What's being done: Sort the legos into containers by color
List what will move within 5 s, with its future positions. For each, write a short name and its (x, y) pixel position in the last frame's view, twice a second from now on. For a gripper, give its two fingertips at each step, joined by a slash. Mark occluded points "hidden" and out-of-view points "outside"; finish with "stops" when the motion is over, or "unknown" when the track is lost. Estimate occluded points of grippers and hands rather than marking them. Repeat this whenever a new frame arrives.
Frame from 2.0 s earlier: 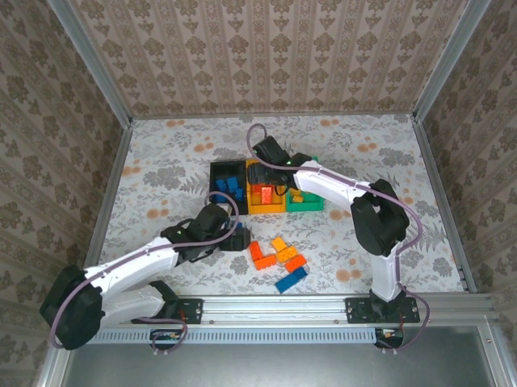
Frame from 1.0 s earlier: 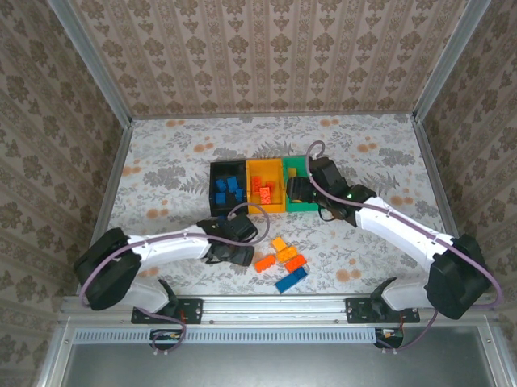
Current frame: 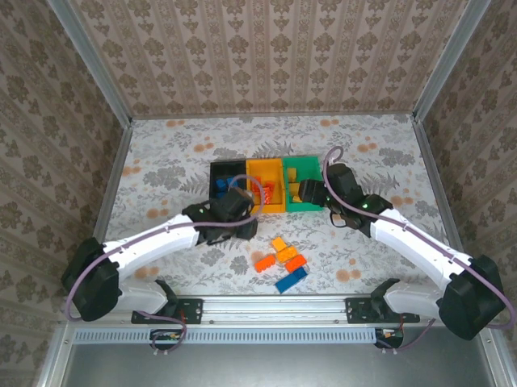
small yellow lego brick: (279, 244) (279, 244) (279, 244) hidden hidden hidden hidden hidden hidden (304, 175) (304, 175)
orange lego brick: (265, 262) (265, 262) (265, 262) (265, 262) (265, 262) (265, 262) (265, 262) hidden hidden (266, 247) hidden
robot's left gripper: (243, 225)/(252, 227) (267, 177)/(275, 178) (263, 173)/(283, 175) (248, 183)/(276, 187) (213, 220)/(241, 219) (216, 225)/(243, 226) (232, 236)/(258, 244) (246, 247)/(267, 259) (256, 257)/(269, 267) (263, 259)/(267, 262) (270, 177)/(276, 178)
robot's right gripper: (304, 186)/(326, 189) (309, 197)/(331, 201) (293, 226)/(314, 224) (274, 242)/(292, 236) (275, 243)/(286, 239) (288, 211)/(296, 209) (294, 171)/(302, 171) (289, 167)/(310, 169) (296, 173)/(318, 176) (305, 175)/(326, 179) (312, 188)/(334, 193)

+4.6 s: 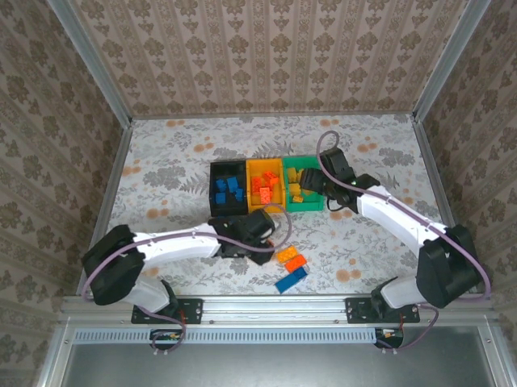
orange lego brick: (266, 247) hidden hidden (258, 176) stops
robot's left gripper: (263, 249)/(268, 253) (270, 171)/(276, 172) (260, 170)/(271, 171) (255, 162)/(283, 164) (222, 198)/(251, 199) (209, 214)/(238, 212) (207, 217)/(235, 214) (206, 220)/(234, 218) (206, 224)/(233, 222) (210, 227)/(237, 225) (234, 223)/(255, 229)
robot's right gripper: (307, 178)/(329, 183) (313, 189)/(334, 194) (314, 201)/(335, 205) (287, 232)/(312, 228) (277, 257)/(301, 246) (277, 257)/(294, 248) (279, 247)/(285, 244) (289, 193)/(295, 192) (288, 169)/(307, 171) (292, 186)/(315, 186) (300, 201)/(323, 201)

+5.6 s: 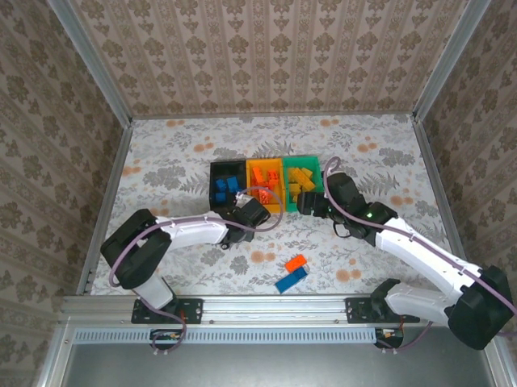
robot's left gripper: (229, 221)/(246, 226) (237, 223)/(246, 225) (223, 184)/(232, 184) (229, 184)/(255, 187) (266, 255)/(283, 275) (277, 266)/(290, 285) (282, 271)/(290, 284) (273, 265)/(278, 272) (229, 193)/(237, 194) (229, 168)/(236, 168) (228, 162)/(254, 163)
robot's right gripper: (302, 199)/(326, 199) (306, 198)/(330, 199) (308, 205)/(333, 206) (310, 205)/(335, 206) (312, 206)/(338, 208) (315, 204)/(341, 207) (316, 200)/(342, 203) (317, 198)/(342, 202) (316, 200)/(342, 204) (311, 224)/(336, 225) (300, 258)/(325, 252)

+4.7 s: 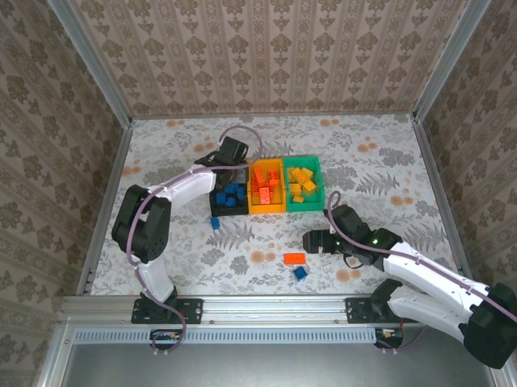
small blue lego brick: (300, 273) (300, 273) hidden hidden hidden hidden (233, 195) stops
robot's left gripper: (225, 172)/(242, 172) (226, 170)/(256, 172) (192, 212)/(222, 208) (188, 218)/(217, 213) (187, 222)/(216, 216) (187, 230)/(214, 222) (190, 231)/(217, 224) (193, 229)/(221, 223) (195, 229)/(222, 223) (197, 231)/(225, 225) (197, 233)/(224, 227)
robot's right gripper: (307, 240)/(331, 238) (298, 265)/(322, 258) (292, 277)/(312, 267) (294, 273)/(301, 269) (270, 232)/(276, 229) (230, 183)/(237, 181) (220, 179)/(240, 175) (253, 195)/(275, 191) (281, 234)/(304, 229) (278, 249)/(300, 243) (278, 269)/(296, 261)

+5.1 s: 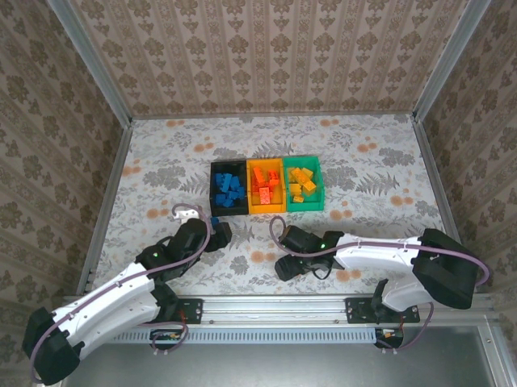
robot's left gripper: (198, 233)/(224, 227) (198, 234)/(225, 227) (199, 234)/(225, 228) (199, 234)/(226, 227) (199, 233)/(226, 227) (199, 233)/(226, 227) (200, 229)/(227, 223) (209, 222)/(232, 222) (209, 217)/(227, 217) (212, 220)/(222, 220) (216, 220)/(223, 221)
robot's right gripper: (282, 270)/(300, 261) (290, 268)/(301, 261) (288, 258)/(295, 254) (265, 192)/(273, 190) (263, 176)/(271, 174) (259, 179)/(280, 175) (265, 182)/(288, 180) (285, 203)/(308, 201) (290, 204)/(313, 202) (292, 205)/(315, 203) (293, 205)/(317, 203)

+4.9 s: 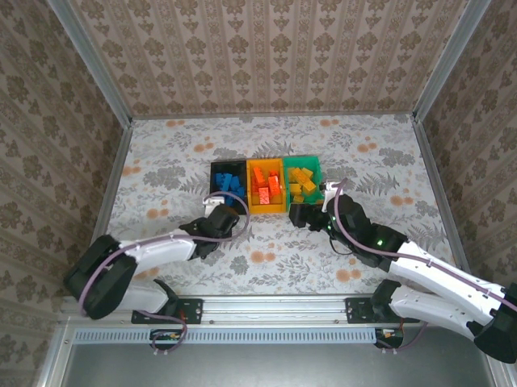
robot's left gripper: (215, 222)/(221, 222) (226, 182)/(233, 182) (235, 171)/(241, 171) (226, 159)/(254, 159) (172, 165)/(203, 160) (146, 186)/(174, 184) stops
robot's right gripper: (293, 204)/(316, 202) (298, 209)/(322, 208) (305, 210)/(330, 209) (306, 209)/(334, 208) (319, 201)/(349, 203) (328, 202)/(359, 206) (336, 189)/(367, 195) (363, 172)/(394, 179) (355, 178)/(383, 182) (350, 178)/(378, 181) (350, 176)/(379, 179)

